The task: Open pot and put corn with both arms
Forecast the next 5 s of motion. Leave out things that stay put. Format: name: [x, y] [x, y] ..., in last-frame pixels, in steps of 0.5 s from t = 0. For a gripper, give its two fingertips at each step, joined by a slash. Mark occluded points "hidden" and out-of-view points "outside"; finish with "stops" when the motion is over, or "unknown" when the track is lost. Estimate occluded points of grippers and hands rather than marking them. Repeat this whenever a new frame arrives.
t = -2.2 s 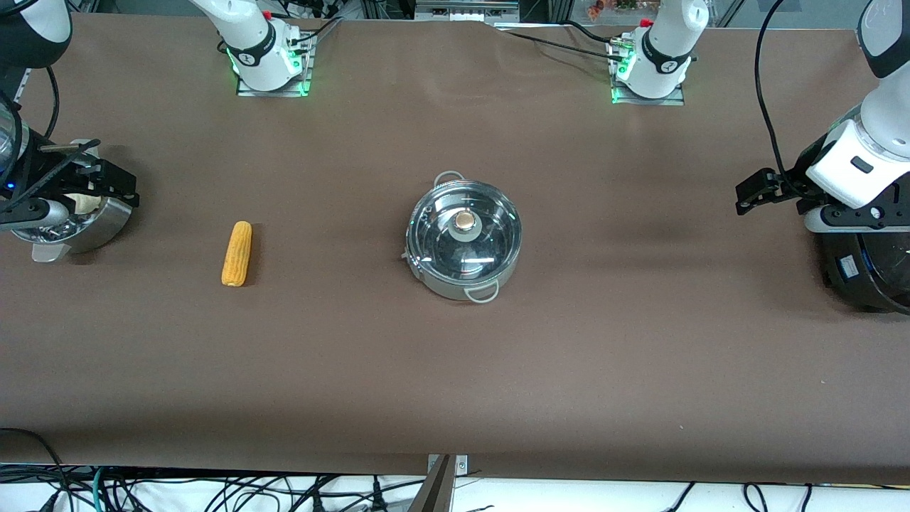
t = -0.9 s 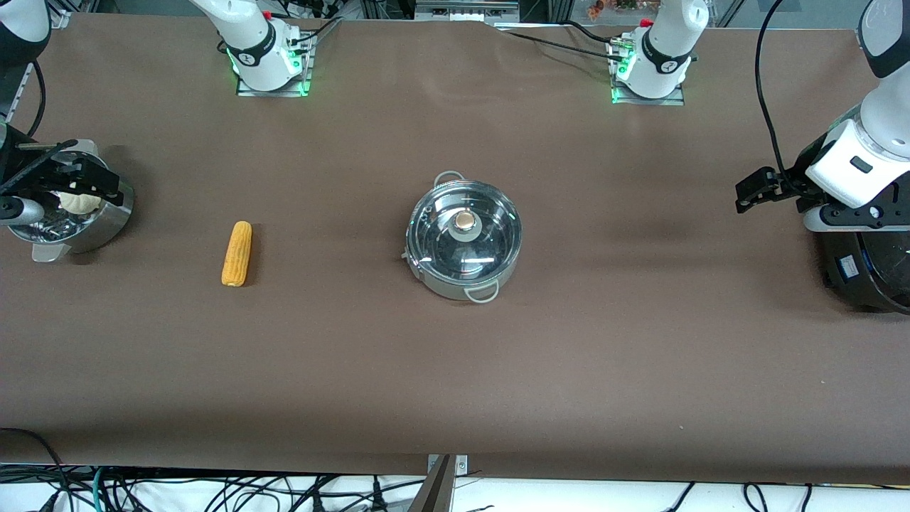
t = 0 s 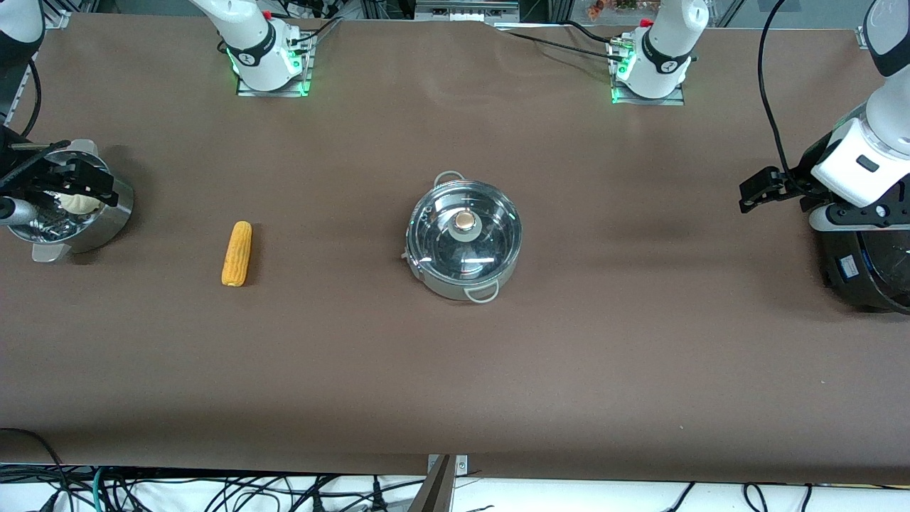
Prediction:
robot's left gripper: [744, 207]/[800, 206] [747, 201]/[803, 199] [745, 199]/[801, 198] [658, 199]/[712, 207] [534, 235]/[583, 238] [470, 239]/[515, 235] [452, 236]/[496, 233] [444, 224]/[486, 222] [446, 224]/[487, 222] [454, 225]/[476, 224] [455, 226]/[477, 224]

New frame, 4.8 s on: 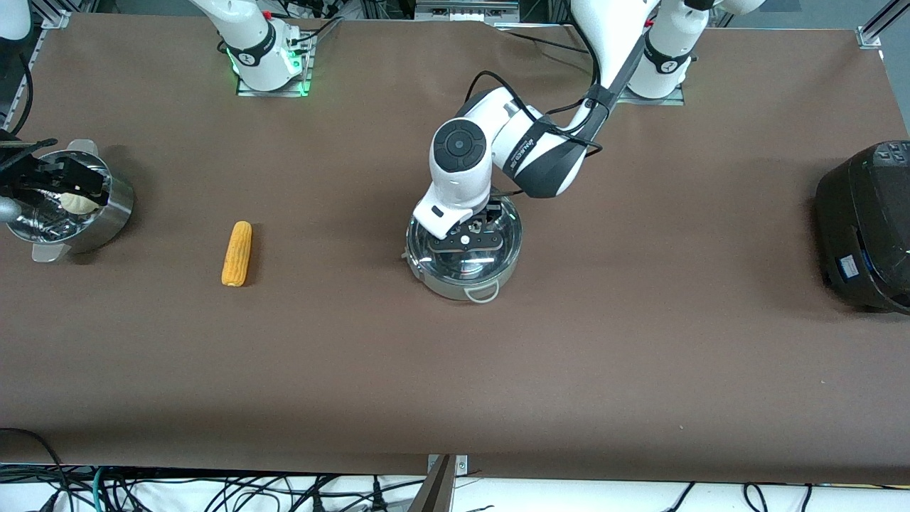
glass pot lid: [464, 229] [493, 240] [551, 254] [613, 269] [676, 283] stops
yellow corn cob: [237, 253] [237, 253] [237, 253] [237, 253] [237, 253] [237, 253] [237, 253] [237, 254] [234, 256] [230, 260] [289, 253]
robot's left gripper: [454, 225]/[476, 224] [474, 232]/[497, 229] [547, 231]/[572, 225] [657, 246]/[686, 246] [688, 275]/[714, 278] [670, 284]/[692, 287] [672, 283]/[693, 286] [669, 282]/[707, 285] [672, 279]/[714, 283] [687, 258]/[736, 262] [741, 216]/[800, 219]
robot's right gripper: [45, 202]/[104, 200] [46, 202]/[105, 200] [66, 200]/[123, 197] [121, 214]/[172, 210] [171, 229]/[214, 225] [204, 244]/[242, 240] [214, 256]/[249, 252] [218, 258]/[249, 255] [226, 259]/[242, 258] [216, 266]/[234, 264] [243, 264]/[264, 261]

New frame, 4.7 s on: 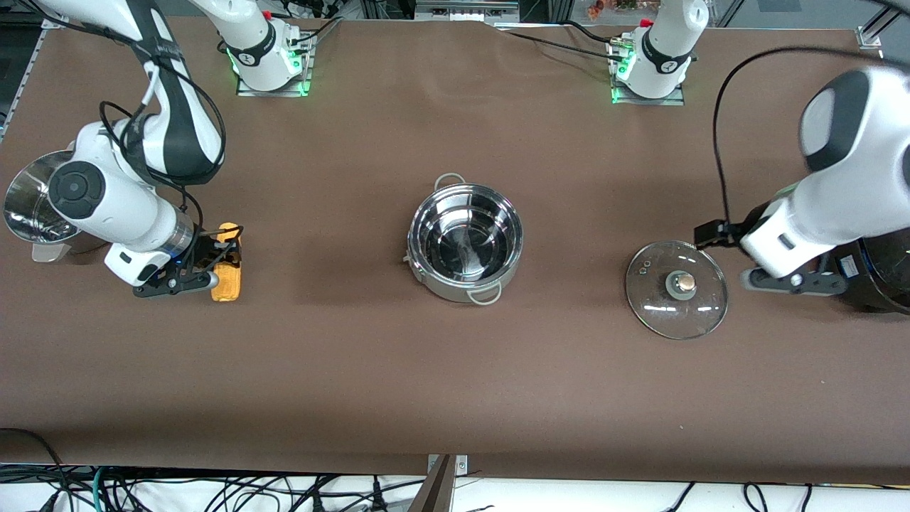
yellow corn cob: [227, 262] [324, 248] [421, 235] [465, 234] [470, 244] stops
robot's left gripper: [699, 245]/[751, 249] [753, 194]/[813, 196] [731, 171]/[787, 174] [725, 172]/[780, 176] stops
robot's right gripper: [216, 268]/[236, 264] [284, 259]/[305, 256] [408, 236]/[429, 236] [459, 234]/[478, 236] [446, 235]/[482, 239] [417, 238]/[460, 246] [316, 242]/[365, 248] [190, 224]/[245, 224] [75, 187]/[134, 182] [85, 171]/[143, 165] [83, 172]/[142, 167]

